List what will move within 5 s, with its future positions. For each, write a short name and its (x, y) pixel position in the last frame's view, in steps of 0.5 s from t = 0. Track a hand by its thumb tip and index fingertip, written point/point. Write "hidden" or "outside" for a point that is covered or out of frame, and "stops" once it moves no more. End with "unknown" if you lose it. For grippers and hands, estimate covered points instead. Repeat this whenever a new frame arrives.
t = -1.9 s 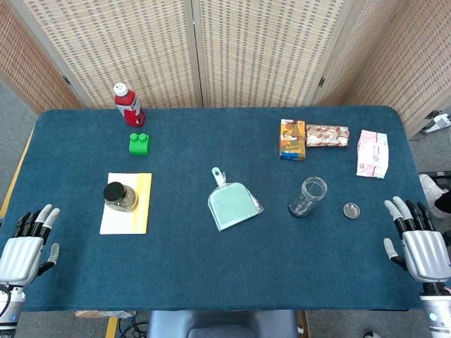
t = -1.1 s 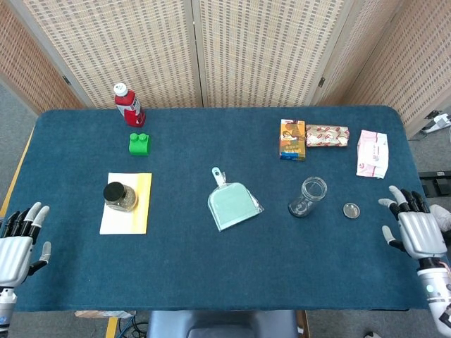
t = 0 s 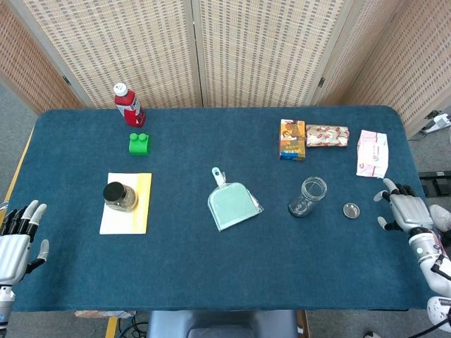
small round metal strainer: (352, 211) (352, 211) (352, 211) (352, 211) (352, 211) (352, 211) (352, 211) (354, 211) (357, 208) (358, 199) (352, 182)
right hand: (380, 219)/(376, 199) (373, 218)/(371, 208) (366, 215)/(364, 206) (360, 213)/(358, 205) (357, 213)/(355, 206) (355, 214)/(354, 207) (355, 214)/(355, 208) (356, 212)/(356, 207) (358, 210)/(359, 204) (360, 201)/(361, 194) (353, 184)/(355, 178)

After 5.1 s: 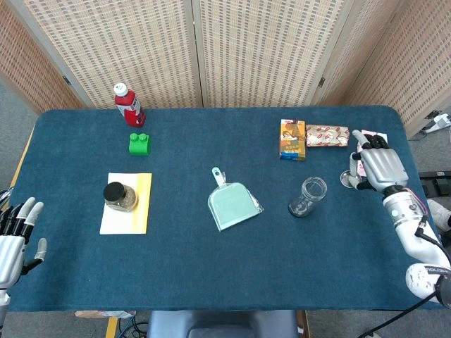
small round metal strainer: (350, 179) (330, 174) (316, 177) (314, 182) (315, 185) stops
left hand: (42, 239)/(41, 204) (39, 240)/(36, 204) (35, 241)/(31, 204) (34, 241)/(30, 204) (35, 242)/(31, 204) (33, 242)/(29, 204) stops
right hand: (352, 181)/(353, 175) (332, 176)/(333, 169) (318, 179)/(318, 172) (315, 183)/(316, 177) (317, 186)/(317, 180) (314, 188)/(314, 181) (317, 190)/(311, 172) (321, 190)/(312, 164) (333, 205)/(323, 177) (332, 211)/(323, 183) (324, 209)/(314, 183)

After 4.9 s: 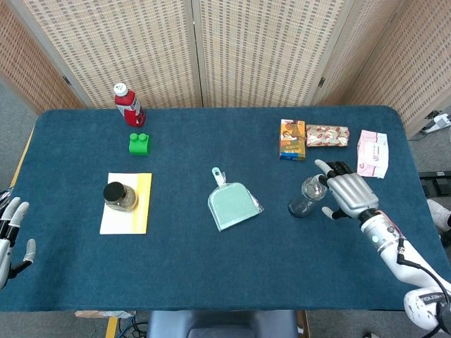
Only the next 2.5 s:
left hand: (32, 240)/(27, 204) (30, 241)/(25, 204) (30, 241)/(25, 204) (32, 241)/(28, 204) (42, 239)/(39, 202) (48, 237)/(47, 201)
right hand: (324, 209)/(314, 182) (321, 209)/(312, 183) (325, 209)/(314, 183) (335, 208)/(325, 176) (375, 229)/(373, 185) (394, 244)/(400, 199)

